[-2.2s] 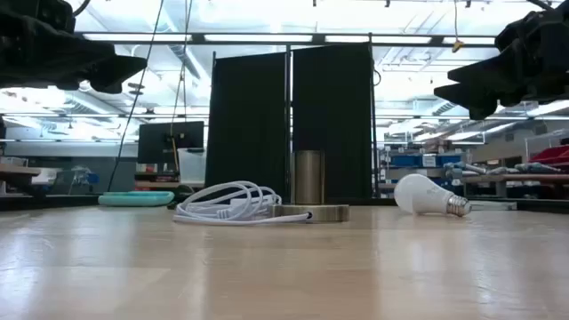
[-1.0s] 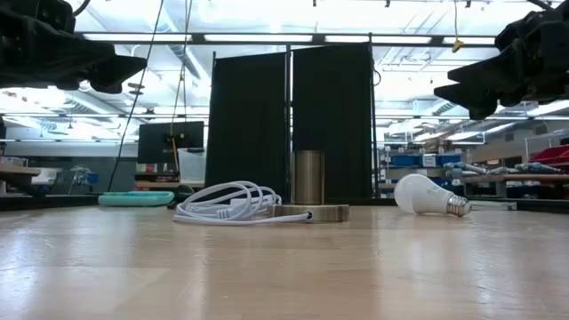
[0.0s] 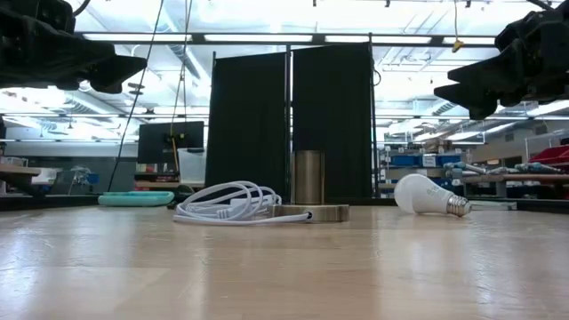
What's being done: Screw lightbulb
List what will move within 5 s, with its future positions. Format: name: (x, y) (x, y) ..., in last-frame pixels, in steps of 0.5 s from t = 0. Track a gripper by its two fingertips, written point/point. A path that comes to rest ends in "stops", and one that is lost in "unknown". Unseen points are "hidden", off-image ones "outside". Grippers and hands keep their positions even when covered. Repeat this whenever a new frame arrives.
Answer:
robot's left gripper: (146, 66)/(114, 53) (146, 65)/(114, 53) (146, 66)/(114, 53) (146, 65)/(114, 52) (145, 39)/(112, 8) (146, 32)/outside (149, 42)/(134, 11) (147, 40)/(137, 12) (153, 34)/(146, 7) (186, 69)/(188, 54) (208, 111)/(214, 97)
robot's right gripper: (448, 76)/(434, 91) (448, 76)/(434, 91) (448, 76)/(434, 91) (448, 76)/(434, 91) (448, 59)/(434, 76) (454, 20)/(439, 48) (452, 20)/(439, 50) (447, 27)/(438, 55) (437, 20)/(428, 45) (397, 45)/(396, 64) (404, 61)/(404, 78)

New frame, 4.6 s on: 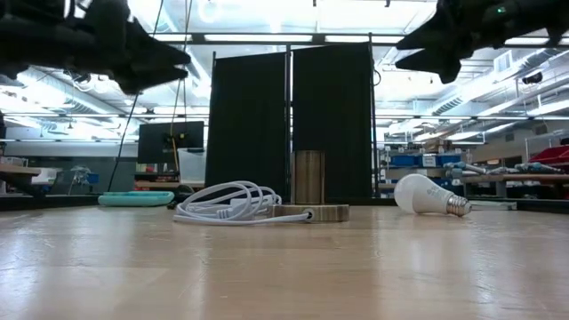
white light bulb: (429, 195) (429, 195) (429, 195) (429, 195) (429, 195) (429, 195) (426, 195) (424, 196) (387, 143) (352, 106) (335, 112)
robot's left gripper: (191, 77)/(194, 62) (220, 113)/(225, 101) (257, 153)/(263, 146) (293, 172)/(305, 165) (302, 170)/(321, 167) (314, 193)/(328, 193) (317, 197)/(329, 197) (317, 199)/(328, 198) (317, 199)/(328, 198) (319, 194)/(331, 191) (320, 192)/(332, 188)
robot's right gripper: (396, 48)/(395, 66) (408, 67)/(408, 83) (425, 95)/(423, 112) (427, 137)/(425, 144) (433, 143)/(433, 150) (429, 167)/(433, 172) (419, 206)/(426, 203) (401, 214)/(409, 211) (388, 185)/(394, 187) (323, 92)/(327, 112) (296, 78)/(301, 101)

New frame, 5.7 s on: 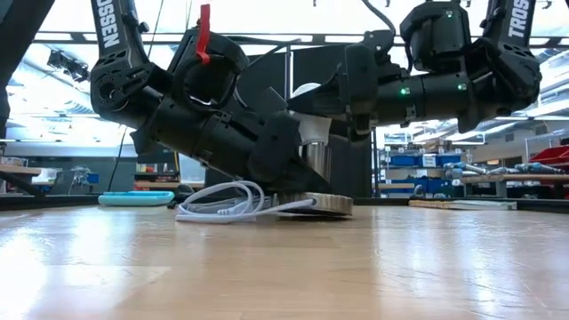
white light bulb: (311, 119) (318, 124) (341, 124) (343, 124) (346, 123) (348, 122) (348, 122) (351, 121) (355, 119) (357, 118) (359, 123)
brass lamp base: (315, 183) (332, 190) (357, 190) (359, 190) stops
coiled white power cord: (236, 204) (252, 204) (270, 205) stops
robot's left gripper: (321, 191)/(334, 186) (322, 183)/(339, 177) (325, 172)/(340, 167) (325, 158)/(339, 152) (323, 156)/(337, 149) (330, 150)/(344, 145) (324, 145)/(337, 141) (320, 132)/(333, 129) (324, 125)/(337, 120) (323, 125)/(337, 119) (324, 121)/(338, 115)
robot's right gripper: (289, 109)/(298, 123) (292, 121)/(300, 131) (315, 122)/(320, 130) (319, 126)/(322, 134) (321, 131)/(323, 139) (324, 139)/(326, 147) (336, 136)/(335, 143) (356, 132)/(351, 139) (356, 123)/(353, 130) (356, 125)/(354, 132) (359, 112)/(358, 120)

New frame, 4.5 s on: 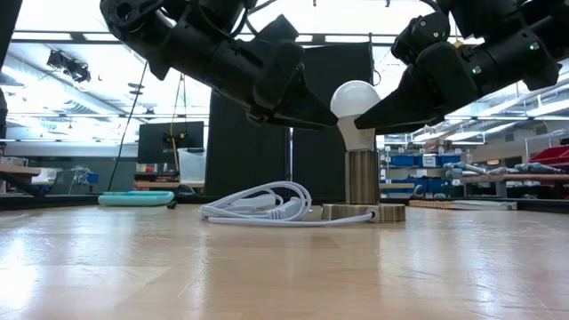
robot's left gripper: (323, 125)/(337, 119) (324, 121)/(338, 115) (324, 122)/(338, 117) (317, 146)/(330, 139) (337, 173)/(355, 168) (364, 184)/(386, 184) (366, 178)/(388, 175) (369, 175)/(384, 172) stops
robot's right gripper: (356, 125)/(354, 132) (359, 112)/(358, 120) (362, 115)/(360, 124) (371, 123)/(365, 132) (377, 132)/(368, 137) (380, 134)/(371, 140) (384, 139)/(374, 144) (378, 130)/(372, 138) (354, 131)/(354, 143) (334, 134)/(338, 141) (336, 130)/(339, 135)

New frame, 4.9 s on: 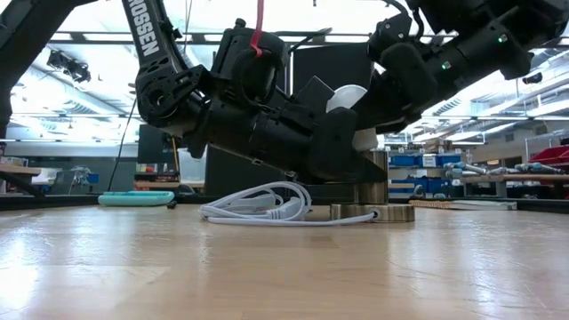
white light bulb: (357, 121) (370, 101) (372, 90) (367, 118) (373, 121) (373, 124) (374, 124) (375, 124) (378, 123) (387, 117) (393, 111)
brass lamp base: (372, 190) (372, 190) (373, 189) (373, 187) (372, 185) (372, 188) (371, 189) (371, 190) (374, 191) (382, 191) (389, 190)
robot's left gripper: (371, 176)/(385, 174) (371, 176)/(385, 173) (372, 173)/(386, 170) (372, 172)/(386, 168) (370, 171)/(385, 167) (370, 173)/(385, 169) (368, 177)/(383, 174) (369, 177)/(384, 174) (372, 177)/(386, 175) (383, 178)/(394, 175) (391, 177)/(398, 173)
robot's right gripper: (334, 130)/(337, 136) (353, 110)/(355, 118) (347, 91)/(348, 104) (342, 124)/(346, 132) (356, 137)/(358, 145) (360, 145)/(360, 153) (381, 145)/(375, 152) (400, 137)/(387, 144) (415, 133)/(390, 136) (444, 139)/(401, 137) (453, 122)/(401, 119)

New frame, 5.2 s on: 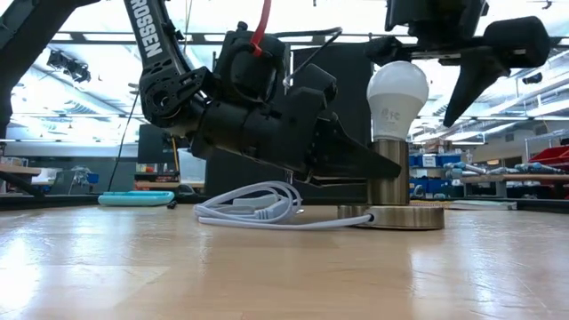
white light bulb: (395, 109) (397, 103) (397, 103) (397, 103) (397, 103) (397, 103) (393, 98) (390, 92) (390, 91) (390, 107) (390, 106)
robot's right gripper: (448, 126)/(393, 119) (458, 118)/(385, 109) (433, 110)/(363, 98) (428, 103)/(354, 91) (422, 131)/(349, 116) (410, 128)/(348, 116) (407, 126)/(356, 117) (394, 106)/(346, 101) (401, 109)/(354, 107) (402, 132)/(356, 129) (400, 130)/(355, 131)

